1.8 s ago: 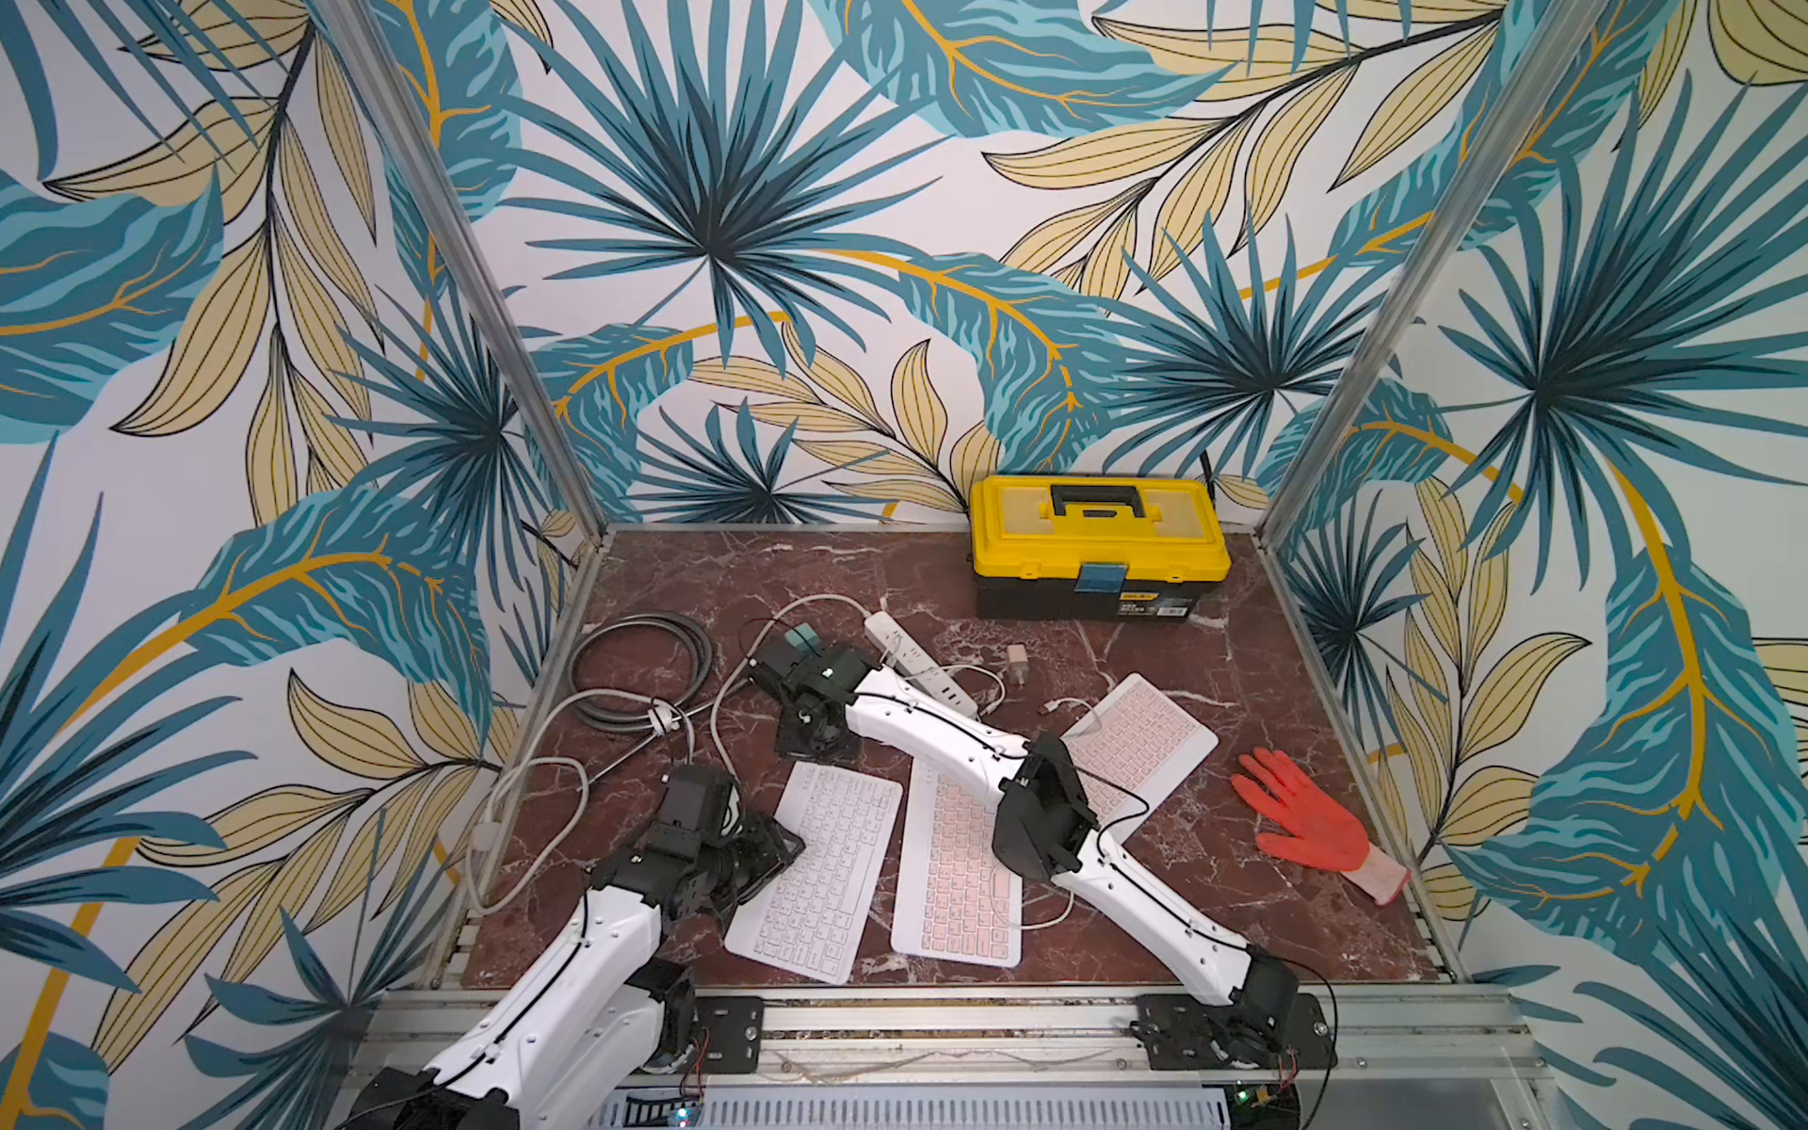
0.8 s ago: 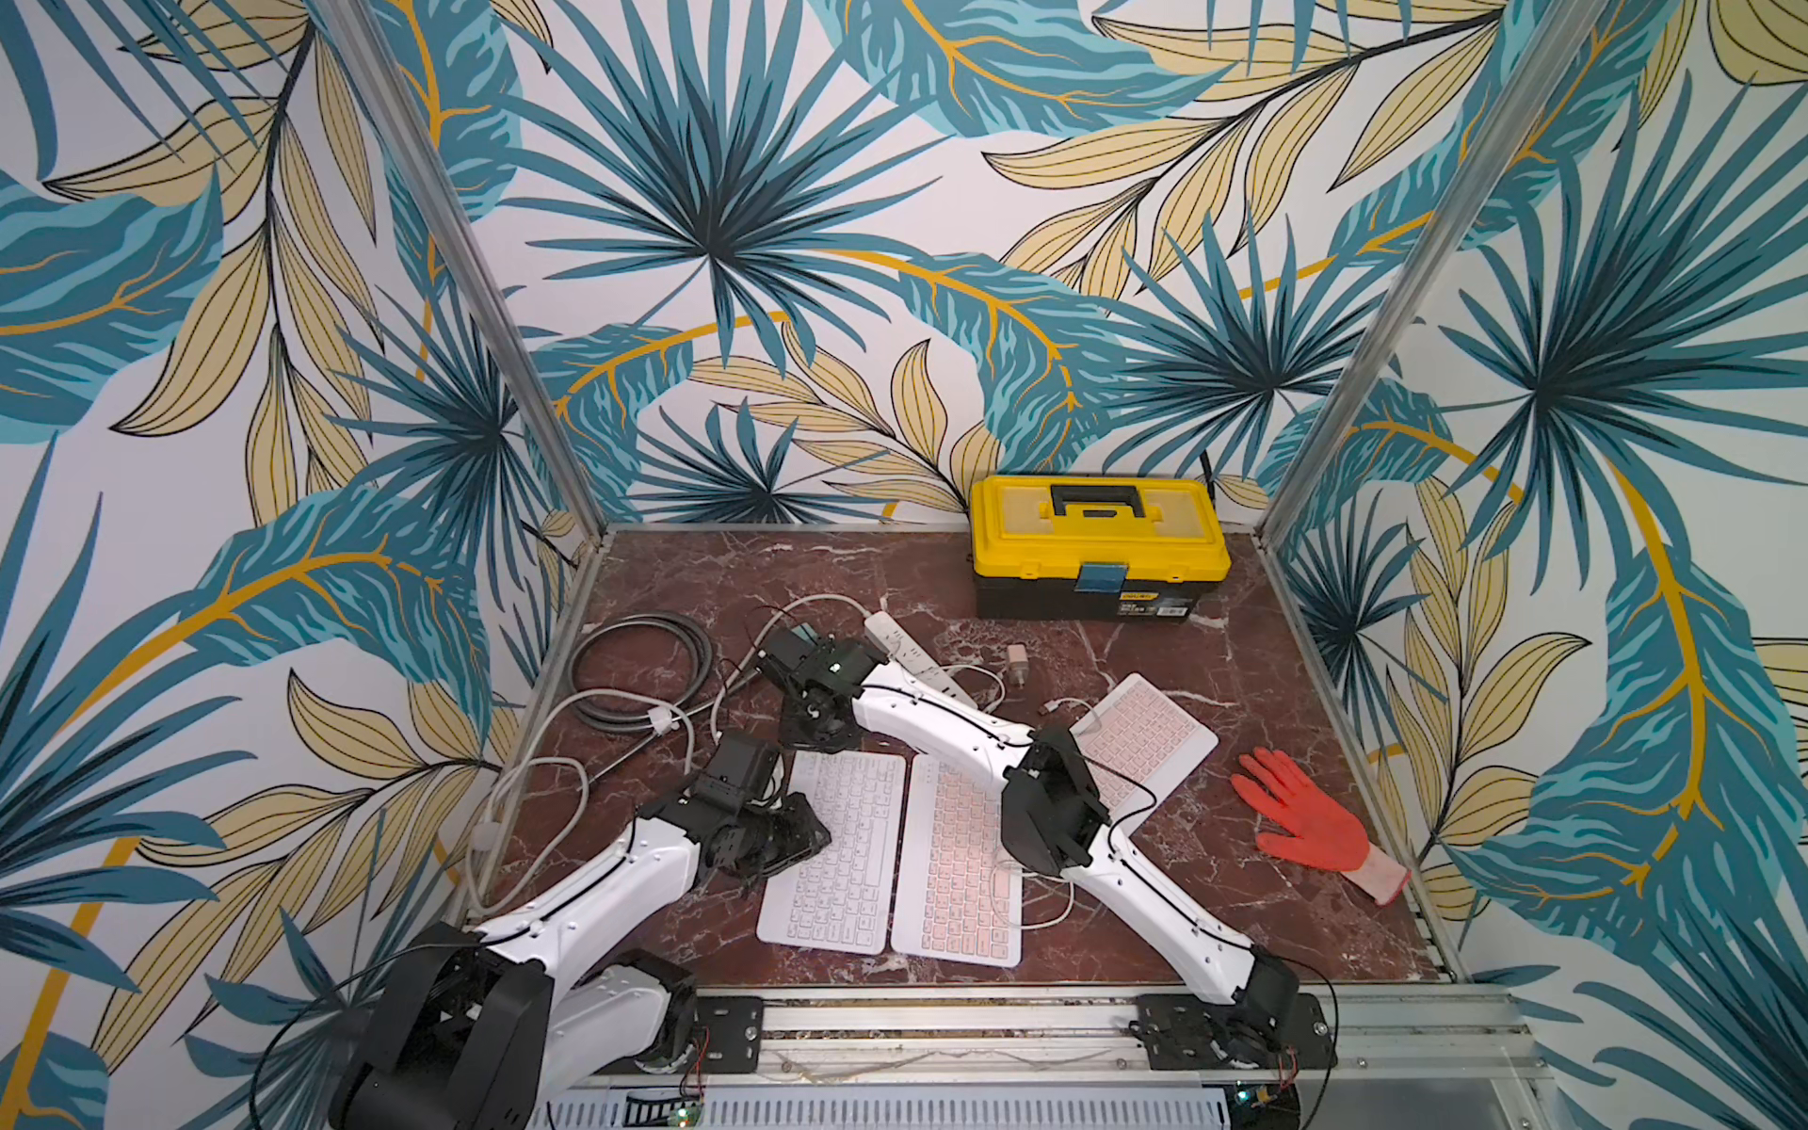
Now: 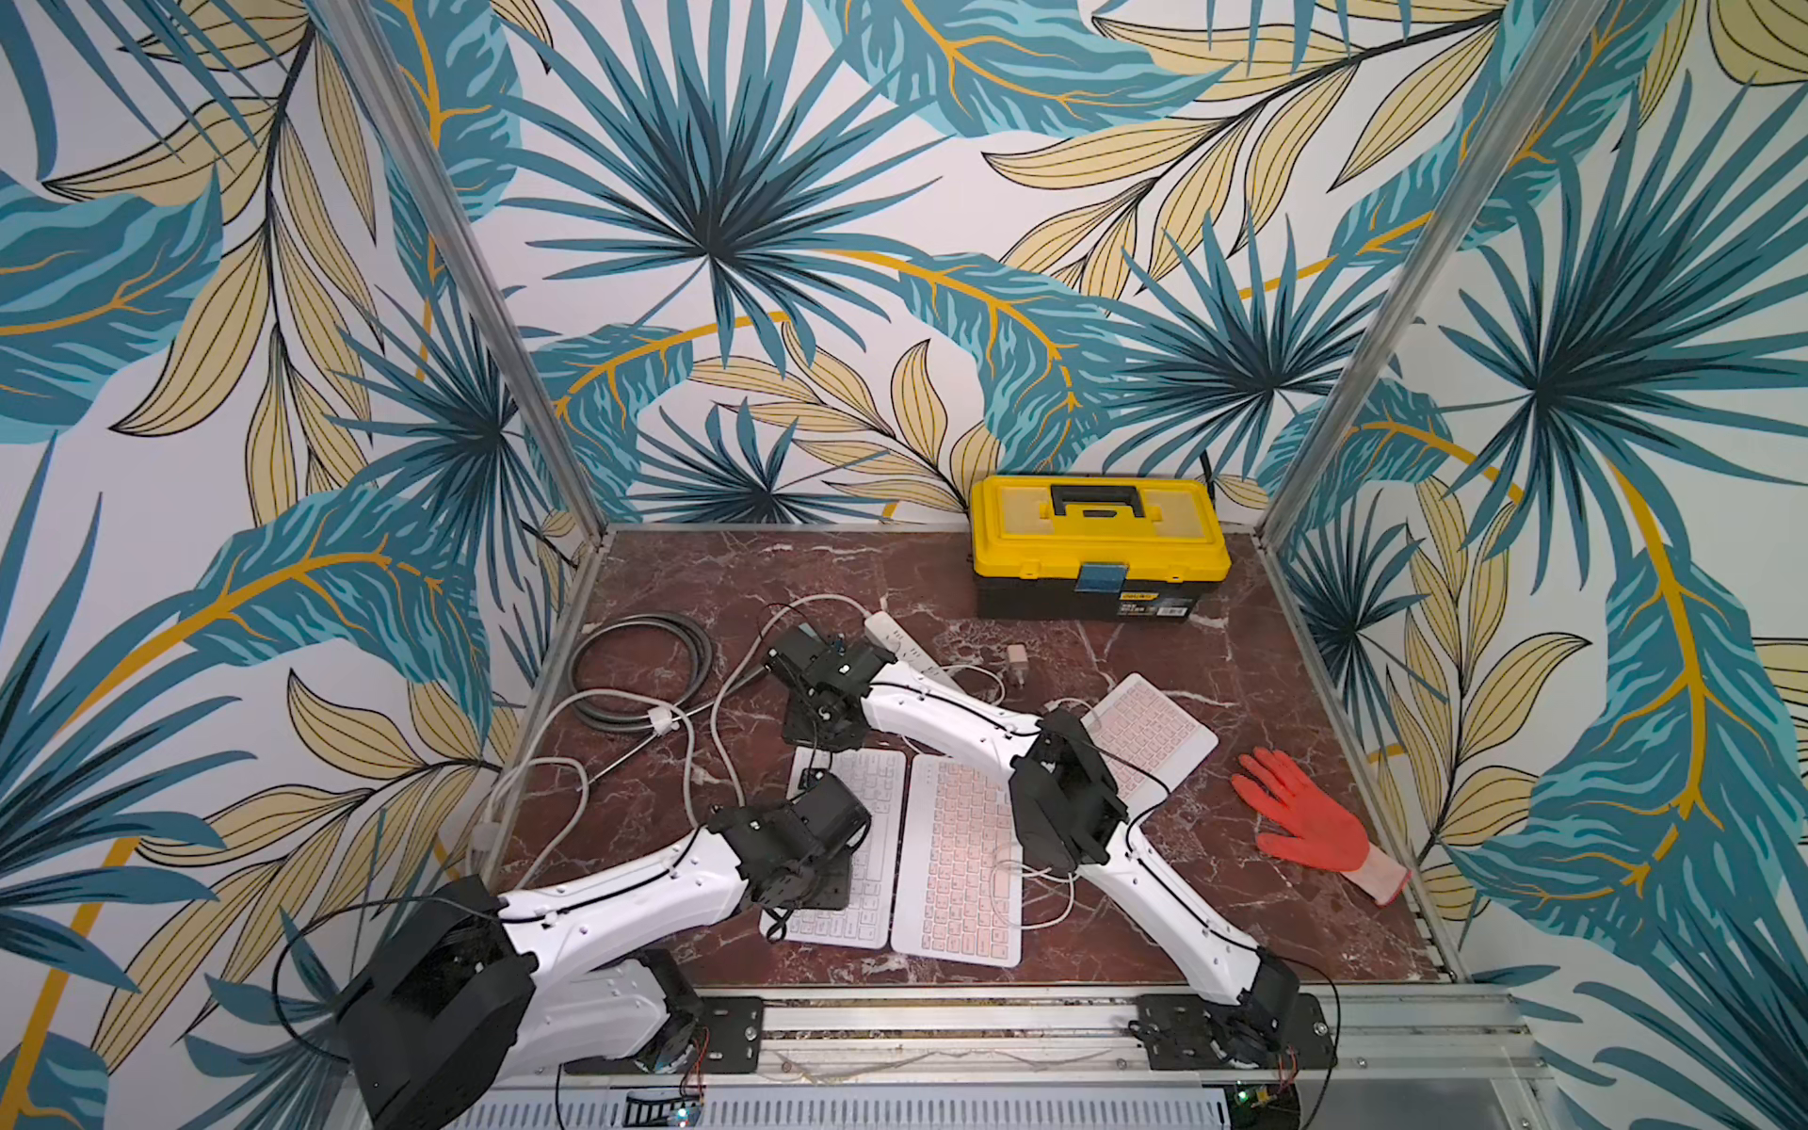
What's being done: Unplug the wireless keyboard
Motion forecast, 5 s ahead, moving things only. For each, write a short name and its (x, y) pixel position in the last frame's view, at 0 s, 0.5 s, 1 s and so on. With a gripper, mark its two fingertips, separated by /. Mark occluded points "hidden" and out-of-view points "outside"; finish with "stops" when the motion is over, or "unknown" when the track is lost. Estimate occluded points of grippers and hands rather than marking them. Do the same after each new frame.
robot's left gripper: (811, 884)/(843, 885) (811, 886)/(843, 887) (810, 887)/(842, 886) (814, 881)/(844, 877) (833, 872)/(862, 870) (840, 871)/(868, 866) (851, 886)/(876, 877) (822, 904)/(848, 892) (758, 890)/(786, 876) (758, 851)/(786, 835) (760, 913)/(795, 888)
robot's right gripper: (812, 736)/(815, 736) (814, 734)/(818, 735) (822, 732)/(826, 733) (822, 732)/(825, 733) (820, 726)/(825, 728) (838, 715)/(843, 719) (852, 708)/(858, 713) (857, 702)/(869, 709) (866, 715)/(879, 720) (877, 748)/(889, 752) (873, 767)/(886, 772)

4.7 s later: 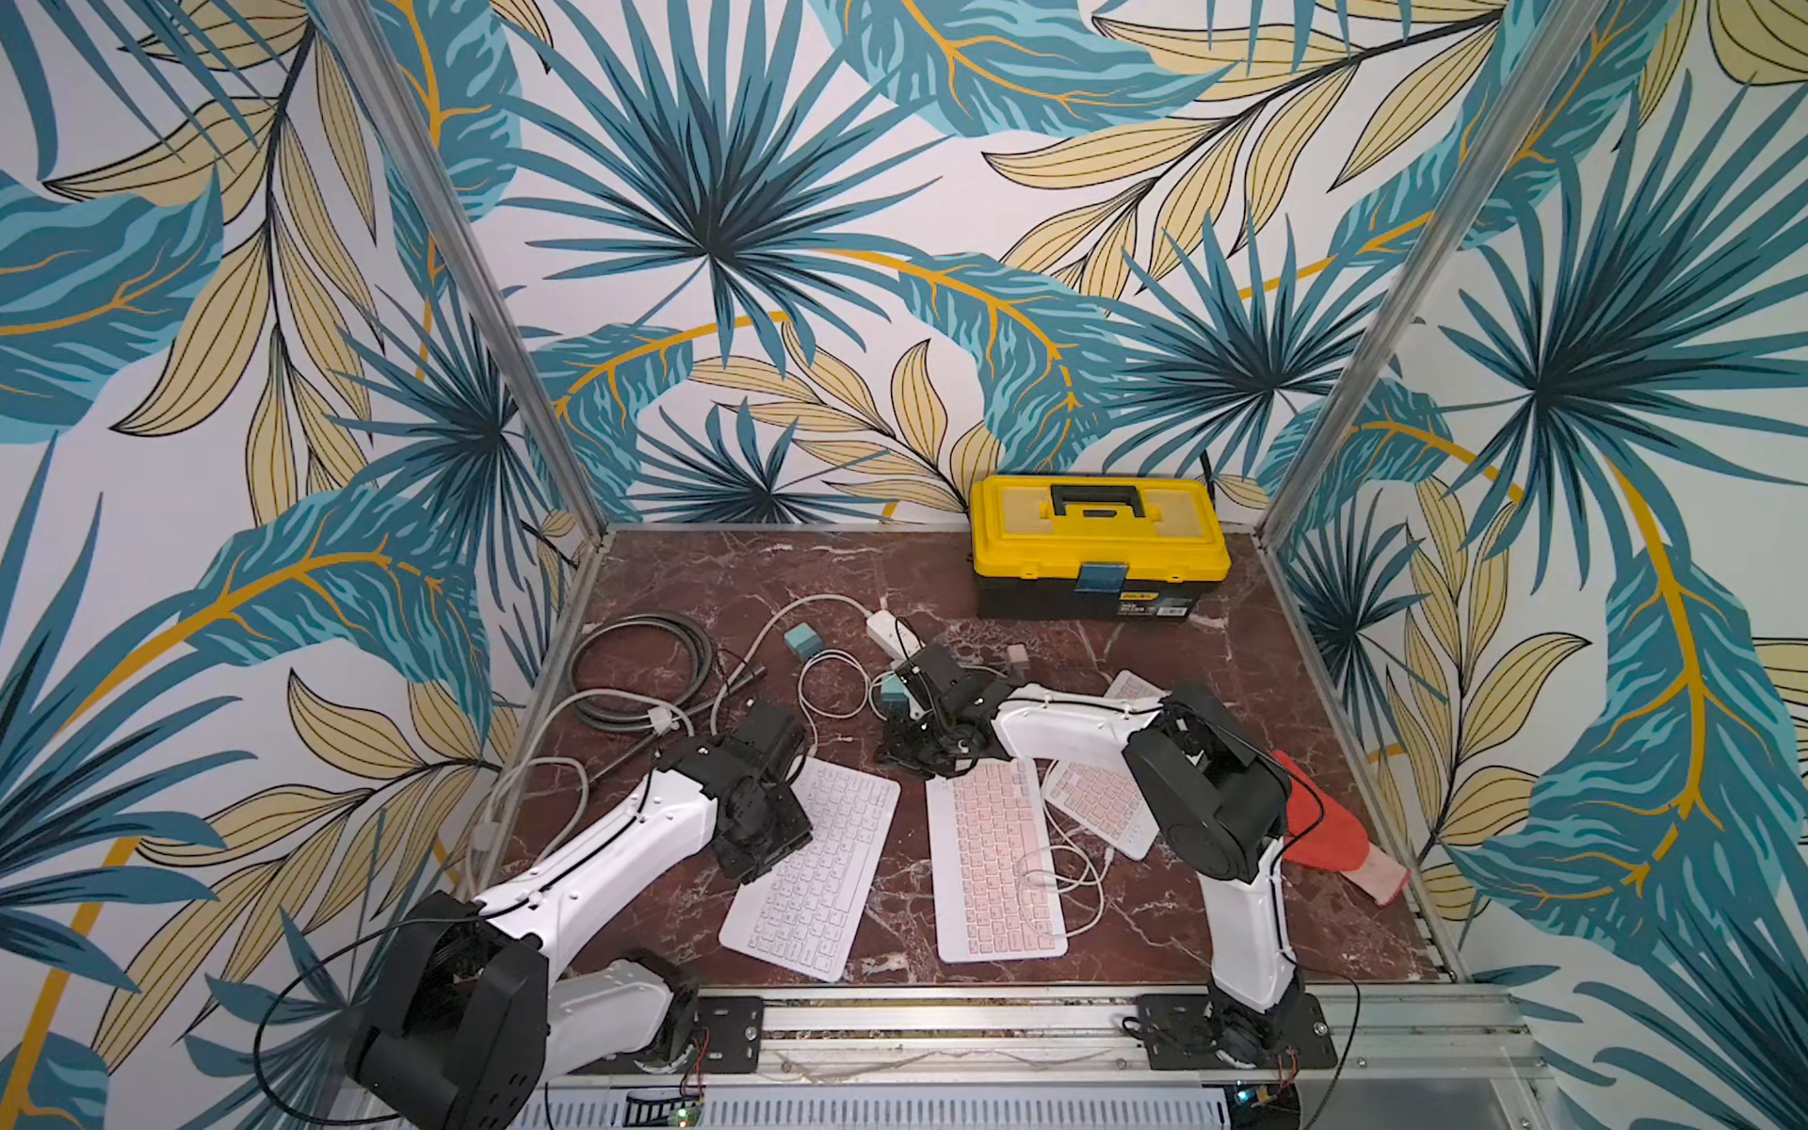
white wireless keyboard: (811, 870) (811, 870) (811, 870) (811, 870) (811, 870) (811, 870) (813, 860) (809, 848) (789, 857) (769, 866) (766, 867)
robot's left gripper: (772, 866)/(800, 846) (746, 930)/(788, 898) (735, 968)/(778, 924) (751, 958)/(786, 919) (751, 961)/(795, 916) (752, 970)/(806, 910) (751, 949)/(797, 893) (729, 895)/(777, 843) (742, 802)/(792, 760) (771, 796)/(814, 756) (762, 865)/(795, 822)
robot's right gripper: (876, 761)/(888, 766) (871, 768)/(883, 772) (870, 768)/(882, 772) (870, 769)/(881, 773) (868, 768)/(879, 773) (864, 769)/(875, 774) (863, 762)/(871, 767) (884, 769)/(893, 773) (856, 827)/(865, 831) (899, 806)/(910, 803) (867, 774)/(874, 753)

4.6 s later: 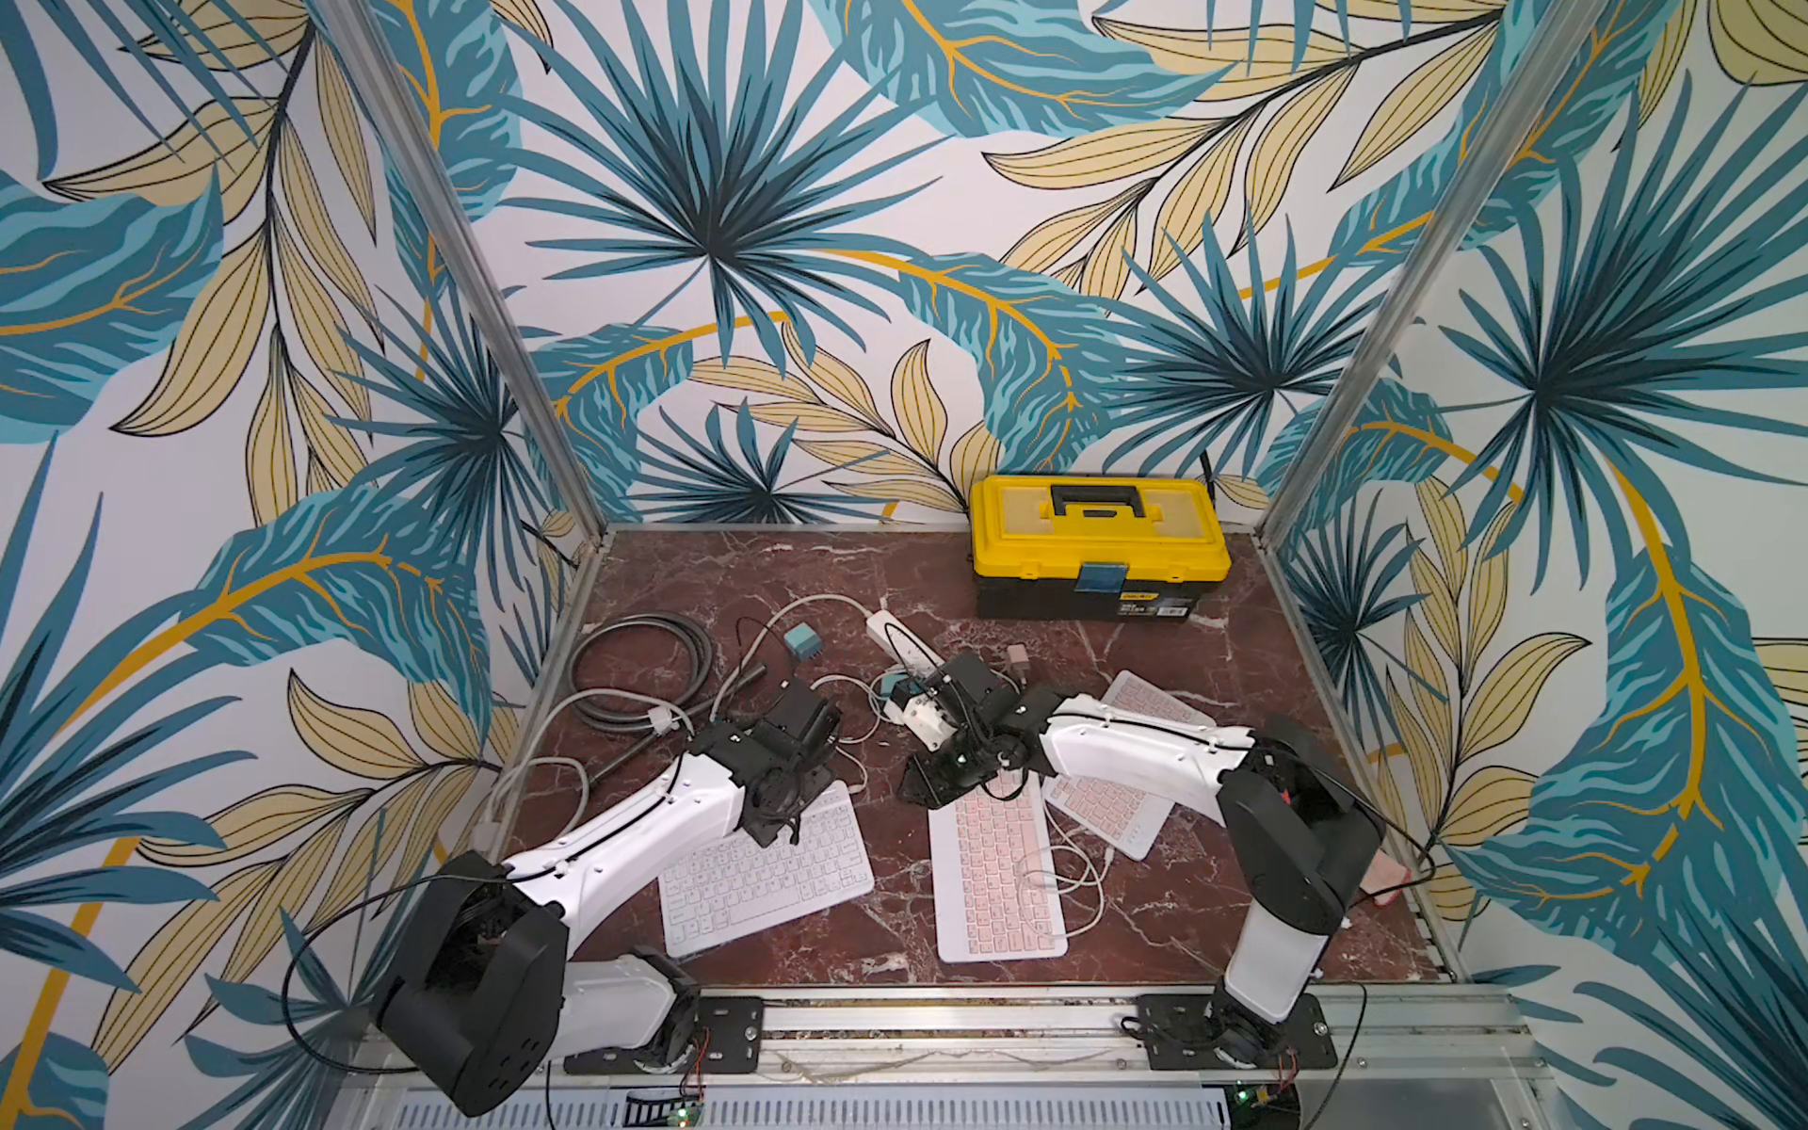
robot's left gripper: (772, 815)/(812, 775) (761, 870)/(794, 826) (759, 879)/(791, 833) (758, 879)/(791, 834) (758, 888)/(795, 846) (758, 888)/(797, 848) (758, 888)/(797, 848) (757, 888)/(797, 848) (757, 867)/(801, 830) (768, 704)/(838, 680) (715, 677)/(788, 668)
robot's right gripper: (899, 799)/(909, 793) (866, 781)/(870, 757) (861, 797)/(857, 772) (854, 804)/(848, 785) (858, 795)/(857, 788) (860, 792)/(859, 787) (865, 796)/(864, 792) (901, 767)/(900, 761) (895, 773)/(898, 748) (968, 684)/(1012, 646) (1073, 658)/(1135, 651)

